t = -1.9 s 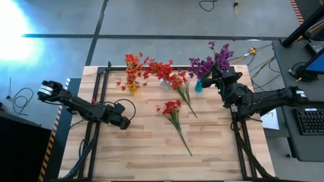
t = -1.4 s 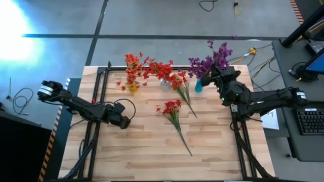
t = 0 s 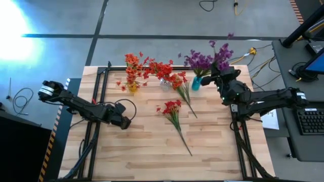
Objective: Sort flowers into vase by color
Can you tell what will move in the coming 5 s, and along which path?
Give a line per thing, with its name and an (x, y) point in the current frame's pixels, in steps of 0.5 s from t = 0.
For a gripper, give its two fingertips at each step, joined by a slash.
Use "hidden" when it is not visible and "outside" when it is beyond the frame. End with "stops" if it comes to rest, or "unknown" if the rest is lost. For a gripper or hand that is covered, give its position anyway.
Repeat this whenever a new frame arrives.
purple flower bunch: (219, 62) (217, 64) (217, 71) (220, 68) (217, 73) (214, 74) (212, 74) (212, 74) (213, 75) (216, 76) (221, 78)
robot's left gripper: (120, 113)/(127, 119) (126, 122)/(131, 129) (140, 121)/(143, 132) (153, 120)/(158, 131) (162, 119)/(167, 129) (169, 116)/(174, 125) (170, 114)/(174, 123) (170, 114)/(174, 123) (170, 113)/(175, 122) (180, 116)/(183, 126) (184, 110)/(188, 120)
robot's right gripper: (212, 64)/(213, 64) (210, 65)/(211, 65) (207, 73)/(208, 73) (213, 70)/(213, 69) (211, 79)/(211, 79) (214, 74)/(215, 74) (206, 81)/(206, 81) (206, 80)/(206, 80) (207, 80)/(207, 79) (210, 82)/(210, 82) (215, 81)/(215, 81)

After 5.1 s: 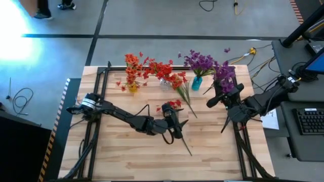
purple flower bunch: (221, 78) (221, 71) (212, 63) stops
robot's left gripper: (184, 109)/(188, 119) (188, 105)/(194, 114) (192, 100)/(199, 107) (192, 96)/(199, 102) (191, 93)/(199, 100) (188, 89)/(199, 95) (194, 82)/(204, 89) (192, 79)/(202, 85) (192, 81)/(202, 87) (192, 79)/(201, 85) (194, 77)/(203, 84)
robot's right gripper: (215, 81)/(215, 81) (214, 75)/(215, 75) (205, 69)/(206, 69) (209, 69)/(209, 69) (209, 69)/(210, 69) (209, 69)/(209, 68) (209, 69)/(209, 68) (209, 69)/(209, 68) (208, 69)/(208, 69) stops

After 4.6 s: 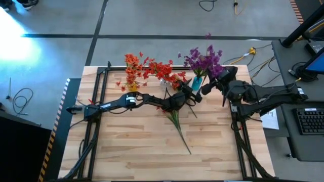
purple flower bunch: (212, 63) (212, 61) (212, 59) (212, 58) (211, 57) (210, 56) (210, 57) (210, 60) (210, 60) (210, 62) (210, 64)
robot's right gripper: (207, 69)/(207, 69) (206, 69)/(207, 69) (206, 68)/(207, 68) (209, 65)/(209, 64) (210, 63)/(210, 63) (208, 61)/(208, 61) (207, 62)/(208, 62) (207, 64)/(207, 64) (207, 64)/(207, 64) (207, 66)/(207, 65) (207, 67)/(207, 67)

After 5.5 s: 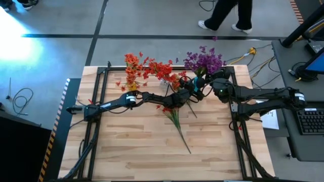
purple flower bunch: (209, 65) (209, 67) (209, 68) (208, 68) (205, 69) stops
robot's right gripper: (206, 68)/(206, 68) (206, 70)/(206, 70) (205, 72)/(205, 72) (204, 72)/(204, 72) (202, 74)/(203, 74) (201, 75)/(202, 75) (200, 75)/(204, 74) (201, 75)/(206, 73) (202, 74)/(203, 74) stops

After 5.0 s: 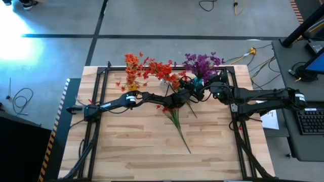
robot's left gripper: (195, 78)/(201, 83) (195, 78)/(201, 83) (193, 78)/(201, 83) (194, 79)/(201, 84) (194, 81)/(201, 86) (194, 83)/(202, 87) (197, 90)/(205, 95) (203, 102)/(212, 109) (199, 151)/(192, 161) (175, 141)/(172, 151) (159, 121)/(158, 132)
robot's right gripper: (203, 76)/(203, 76) (204, 76)/(204, 76) (202, 77)/(206, 75) (202, 79)/(208, 75) (205, 81)/(212, 77) (206, 85)/(213, 80) (208, 92)/(214, 88) (206, 100)/(211, 96) (206, 101)/(211, 95) (205, 106)/(209, 100) (198, 108)/(202, 102)

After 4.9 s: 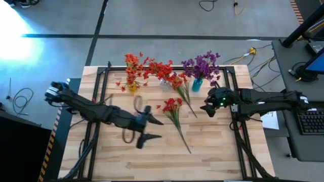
red flower bunch: (174, 118) (174, 118) (174, 118) (174, 118) (174, 118) (173, 118) (172, 120) (172, 121) (177, 109) (187, 88) (195, 58)
robot's left gripper: (164, 125)/(163, 136) (144, 107)/(143, 118) (141, 106)/(141, 116) (148, 106)/(151, 116) (156, 112)/(159, 122) (156, 116)/(159, 127) (153, 117)/(155, 128) (149, 121)/(151, 132) (156, 121)/(156, 132) (160, 109)/(161, 119) (153, 100)/(156, 110)
robot's right gripper: (201, 107)/(204, 102) (193, 109)/(197, 103) (187, 113)/(190, 107) (183, 119)/(186, 113) (175, 126)/(179, 119) (172, 126)/(177, 120) (174, 125)/(176, 123) (177, 127)/(177, 126) (174, 117)/(174, 117) (180, 97)/(180, 97) (187, 61)/(187, 61)

